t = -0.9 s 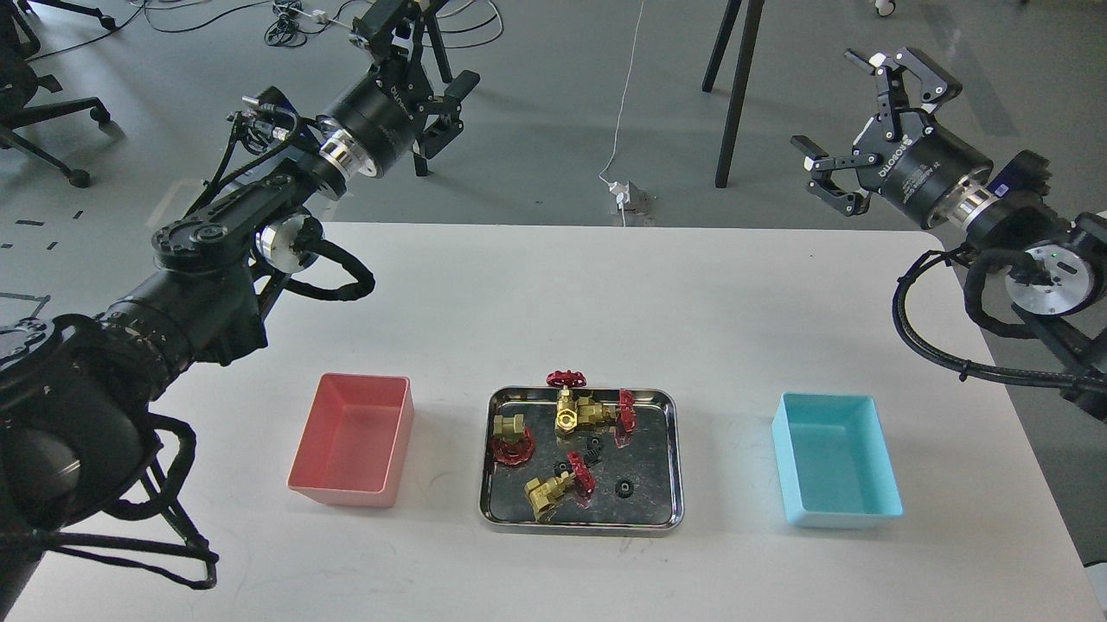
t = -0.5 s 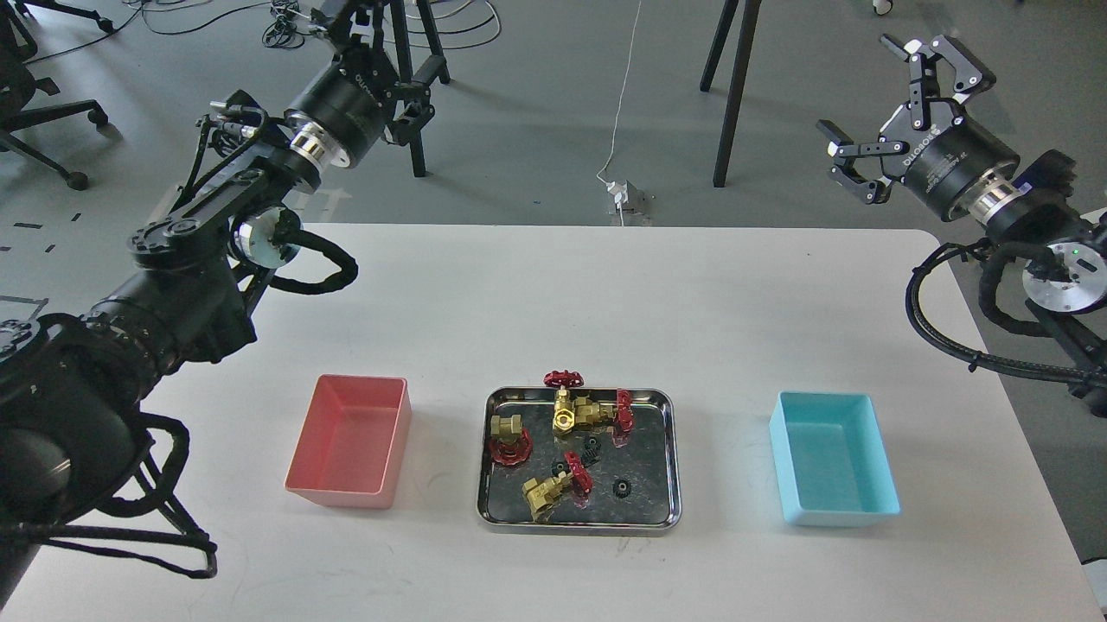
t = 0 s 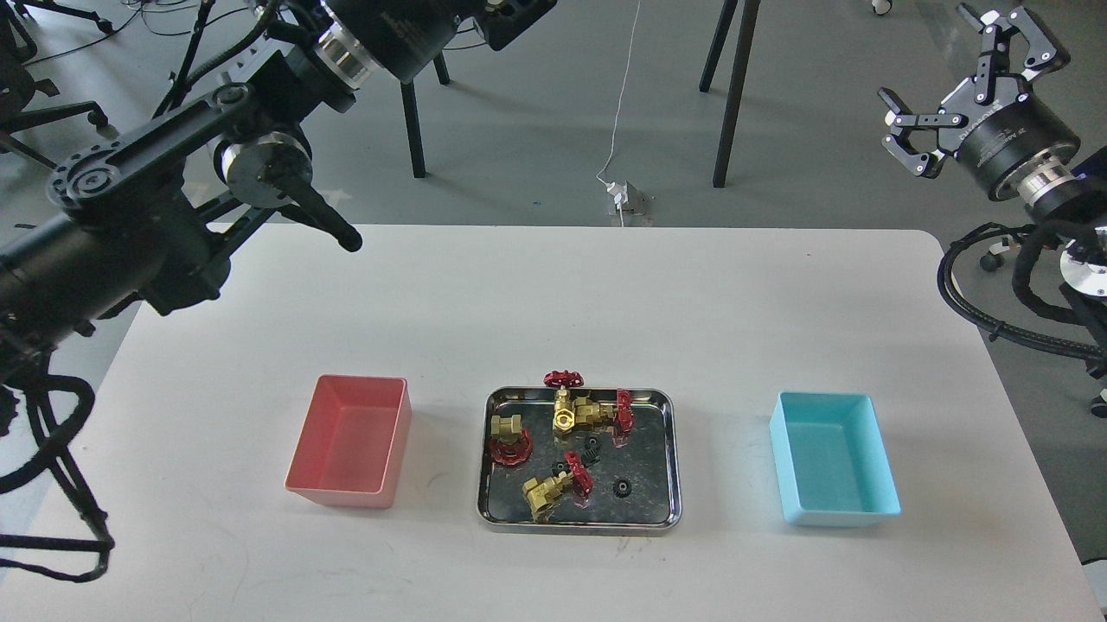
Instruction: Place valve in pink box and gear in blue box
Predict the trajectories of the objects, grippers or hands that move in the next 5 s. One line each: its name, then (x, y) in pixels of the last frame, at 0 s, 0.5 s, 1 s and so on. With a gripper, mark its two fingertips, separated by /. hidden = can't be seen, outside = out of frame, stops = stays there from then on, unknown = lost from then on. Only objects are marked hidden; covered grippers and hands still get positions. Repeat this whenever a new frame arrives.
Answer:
brass valve with red handwheel: (509, 439) (509, 439) (509, 439) (509, 439) (511, 439) (520, 418) (431, 352) (349, 406) (349, 431) (366, 432) (374, 429)
robot's left gripper: outside (483, 335)/(454, 270) (484, 421)/(465, 359) (502, 457)/(486, 404) (502, 434)/(496, 417) (504, 424)/(503, 421) (415, 327)/(412, 323) (316, 408)/(314, 405) (326, 429)/(323, 423) (346, 448)/(322, 405) (390, 179)/(350, 173)
robot's right gripper: (961, 14)/(888, 89) (925, 27)/(854, 98) (833, 3)/(774, 77) (833, 26)/(777, 98) (834, 45)/(779, 115) (845, 48)/(790, 117) outside/(842, 11) outside/(862, 26) outside/(859, 55) outside/(857, 62) (681, 110)/(715, 163)

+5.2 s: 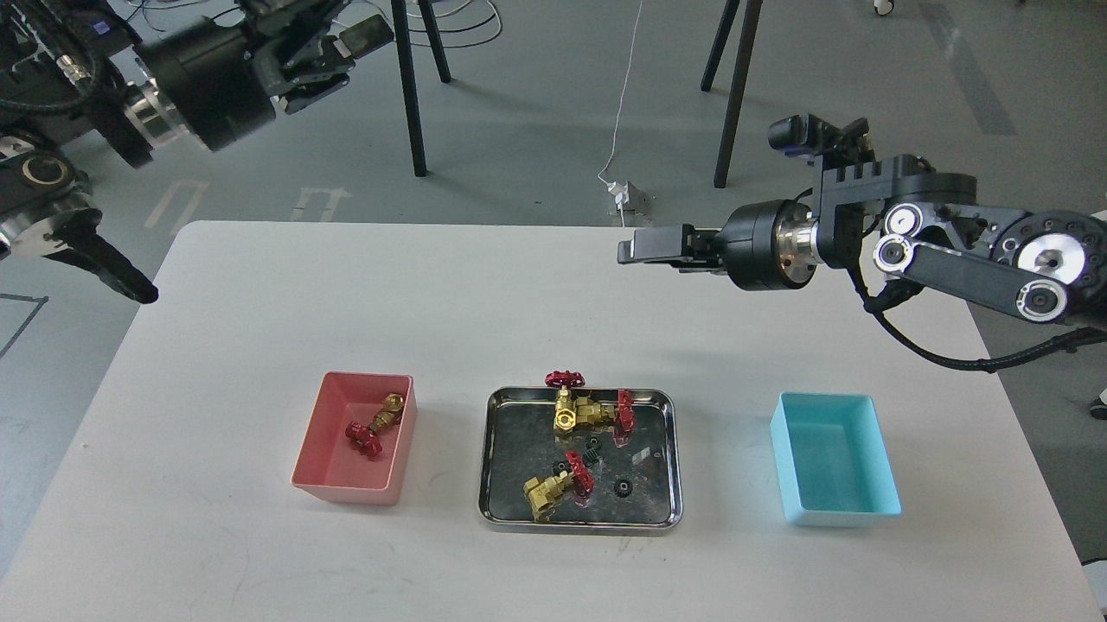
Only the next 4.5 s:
small black gear: (623, 487) (623, 487) hidden hidden hidden hidden (711, 389) (819, 444) (842, 456) (842, 456)
robot's left gripper: outside/(383, 59) outside/(456, 12) outside/(444, 33) outside/(457, 43) outside/(471, 55) outside/(478, 62) outside/(493, 76) outside/(523, 86) outside/(488, 69) outside/(437, 49)
robot's right gripper: (621, 247)/(677, 259) (622, 475)/(649, 439) (618, 499)/(637, 463) (617, 497)/(636, 464) (615, 500)/(630, 475) (615, 489)/(617, 486) (697, 388)/(700, 386) (805, 455)/(832, 445) (799, 346)/(861, 344) outside/(815, 36)

